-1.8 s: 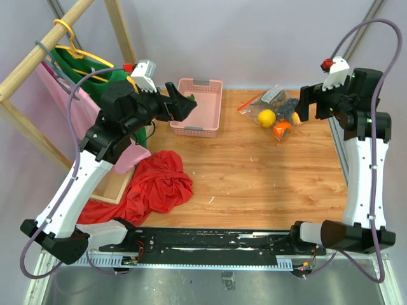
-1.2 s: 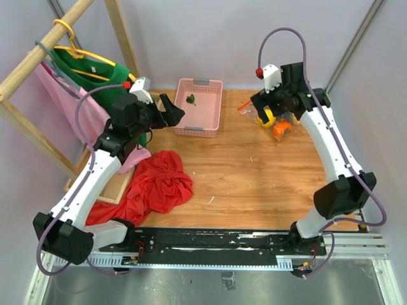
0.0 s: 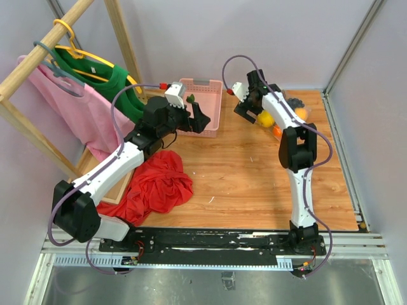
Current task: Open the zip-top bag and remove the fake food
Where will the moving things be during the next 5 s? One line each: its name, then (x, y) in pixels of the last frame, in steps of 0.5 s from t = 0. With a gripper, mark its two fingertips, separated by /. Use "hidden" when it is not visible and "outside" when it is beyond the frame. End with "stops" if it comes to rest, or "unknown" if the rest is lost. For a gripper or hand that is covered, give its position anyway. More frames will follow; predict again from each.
clear zip-top bag with orange zipper: (275, 112) (275, 112) (265, 137) (255, 164) (258, 175) (258, 176) (247, 167) (233, 166) (229, 167) (232, 166) (234, 166)
bunch of brownish fake grapes: hidden hidden hidden (243, 162) (248, 175) (248, 177) (237, 171) (227, 171) stops
yellow fake lemon: (266, 118) (266, 119) (262, 138) (257, 158) (259, 168) (259, 170) (252, 160) (242, 157) (239, 159) (240, 160) (241, 162)
fake orange: (282, 130) (282, 130) (275, 154) (267, 181) (272, 191) (271, 192) (268, 179) (260, 173) (256, 173) (255, 175) (256, 176)
robot's left gripper: (191, 114)/(209, 118) (189, 118)/(207, 121) (193, 124)/(207, 130) (215, 130)/(223, 151) (237, 138)/(240, 157) (250, 152)/(249, 162) (247, 153)/(247, 154) (235, 145)/(236, 146) (235, 146)/(235, 146) (227, 139)/(234, 147) (202, 141)/(217, 156)
robot's right gripper: (252, 120)/(262, 104) (255, 117)/(258, 113) (260, 112)/(261, 112) (255, 148)/(255, 147) (261, 162)/(261, 161) (261, 164)/(261, 163) (260, 166)/(260, 152) (242, 160)/(246, 138) (231, 157)/(236, 139) (232, 150)/(233, 148) (235, 151)/(235, 150)

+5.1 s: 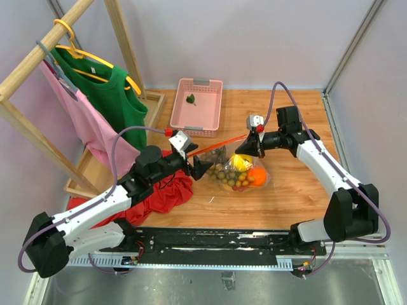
bunch of brownish fake grapes: (226, 174) (224, 174) (224, 174) (225, 174) (226, 173) (226, 173) (226, 173) (227, 173) (227, 171) (228, 166) (229, 165)
yellow fake lemon: (241, 162) (242, 164) (243, 164) (243, 165) (244, 166) (245, 165) (245, 166) (245, 166) (246, 165) (247, 160) (249, 160)
robot's left gripper: (198, 146)/(213, 161) (194, 157)/(207, 172) (196, 158)/(208, 174) (198, 159)/(209, 175) (204, 157)/(213, 172) (201, 152)/(212, 168) (201, 149)/(211, 164) (205, 141)/(209, 152) (208, 153)/(208, 154) (215, 148)/(215, 148) (218, 144)/(218, 144)
robot's right gripper: (235, 152)/(235, 151) (237, 156)/(237, 155) (238, 156)/(238, 155) (239, 156)/(238, 154) (240, 158)/(240, 157) (243, 157)/(242, 156) (243, 158)/(242, 157) (243, 159)/(243, 158) (244, 160)/(243, 159) (258, 150)/(256, 128) (229, 147)/(227, 133)

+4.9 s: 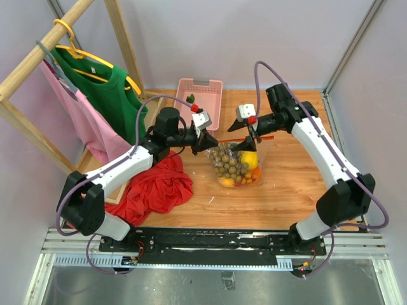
fake orange: (253, 174) (254, 174) (254, 174) (252, 173) (249, 173) (245, 175) (244, 175) (244, 175) (244, 175) (244, 175) hidden
robot's left gripper: (218, 144)/(218, 144) (220, 141)/(221, 143) (203, 135)/(213, 154) (208, 141)/(214, 153) (213, 146)/(214, 147) (217, 146)/(217, 146) (218, 147)/(218, 147) (218, 147)/(218, 147) (219, 147)/(219, 147) (218, 147)/(218, 147) (213, 146)/(213, 146)
robot's right gripper: (232, 149)/(228, 132) (225, 143)/(225, 141) (234, 147)/(234, 146) (234, 144)/(234, 143) (234, 143)/(234, 142) (229, 150)/(227, 135) (217, 147)/(216, 136) (215, 146)/(214, 139) (213, 147)/(213, 141) (213, 145)/(213, 143) (216, 147)/(216, 144)

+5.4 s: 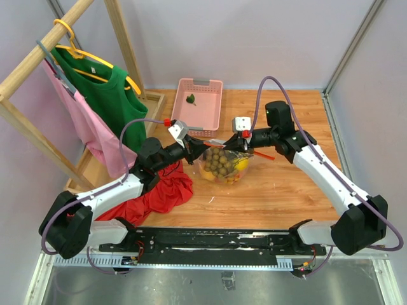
clear zip-top bag with orange zipper: (226, 161) (227, 158) (227, 156) (228, 153) (228, 151) (229, 149) (229, 150) (228, 151) (229, 153) stops
bunch of brownish fake grapes: (219, 163) (220, 160) (220, 156) (221, 153) (221, 152) (221, 150) (220, 151) (220, 152) (222, 155) stops
yellow fake lemon: (240, 163) (240, 161) (240, 158) (240, 156) (241, 154) stops
robot's left gripper: (210, 143)/(210, 143) (210, 140)/(210, 140) (211, 135)/(211, 135) (212, 131)/(212, 131) (212, 129)/(212, 129) (210, 127)/(210, 127) (210, 128)/(210, 128) (211, 130)/(211, 130) (213, 135)/(213, 135) stops
robot's right gripper: (223, 147)/(223, 145) (234, 145)/(234, 143) (242, 143)/(242, 141) (247, 140)/(247, 138) (249, 139)/(249, 137) (257, 142)/(258, 139) (264, 148)/(265, 146) (267, 152)/(268, 149) (238, 145)/(240, 128) (229, 136)/(233, 123) (229, 136)/(232, 124)

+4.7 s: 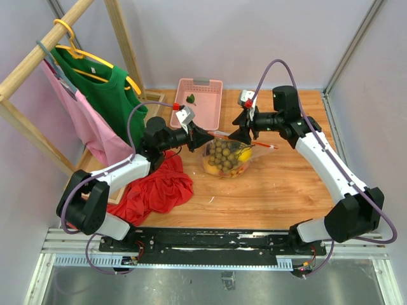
clear zip-top bag with orange zipper: (231, 154) (231, 154) (232, 154) (232, 154) (232, 154) (232, 154) (232, 154) (233, 154) (237, 152) (243, 149) (248, 149)
bunch of brownish fake grapes: (223, 156) (224, 156) (224, 156) (225, 156) (225, 156) (225, 156) (225, 156) (225, 155) (227, 152) (232, 148) (237, 146)
yellow fake lemon: (243, 154) (244, 153) (244, 153) (245, 153) (245, 153) (245, 153) (245, 153) (246, 154) (248, 155) (253, 156) (260, 154)
fake orange: (240, 167) (241, 167) (242, 167) (242, 167) (242, 167) (242, 167) (242, 167) (243, 167) (246, 168) (251, 166) (262, 156)
robot's left gripper: (214, 137)/(214, 137) (214, 137)/(214, 137) (215, 138)/(215, 138) (215, 138)/(215, 138) (215, 138)/(215, 138) (215, 138)/(215, 138) (215, 138)/(215, 138) (215, 138)/(215, 138) (215, 136)/(216, 138) (210, 118)/(221, 125) (206, 120)/(218, 118)
robot's right gripper: (228, 136)/(232, 124) (229, 135)/(232, 124) (228, 136)/(230, 124) (228, 140)/(230, 130) (225, 141)/(227, 132) (227, 137)/(228, 130) (228, 137)/(229, 133) (229, 137)/(229, 136) (233, 131)/(233, 130) (252, 115)/(252, 114) (255, 119)/(256, 119)

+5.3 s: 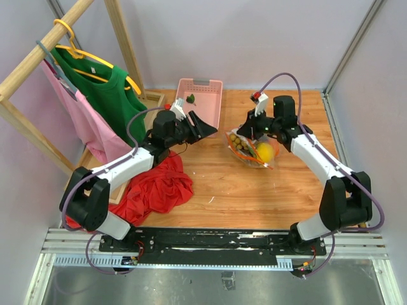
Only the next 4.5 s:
clear zip-top bag with orange zipper: (252, 149) (249, 145) (246, 146) (242, 149) (240, 152) stops
bunch of brownish fake grapes: (240, 144) (235, 139) (231, 140) (227, 145) (224, 148) (224, 148) (224, 148) (224, 148) (226, 149) (227, 146)
yellow fake lemon: (264, 152) (258, 153) (255, 154) (251, 156) (247, 159) stops
fake orange: (270, 150) (268, 152) (266, 153) (264, 154) (261, 156) (260, 157) stops
robot's left gripper: (210, 133)/(216, 129) (217, 140)/(224, 134) (221, 141)/(221, 141) (211, 148)/(211, 148) (195, 141)/(202, 139) (216, 135)/(225, 133) (219, 144)/(229, 141) (223, 155)/(232, 151) (227, 158)/(232, 156) (226, 149)/(226, 149)
robot's right gripper: (238, 131)/(238, 131) (229, 126)/(229, 126) (231, 126)/(231, 126) (232, 131)/(232, 131) (228, 135)/(228, 135) stops

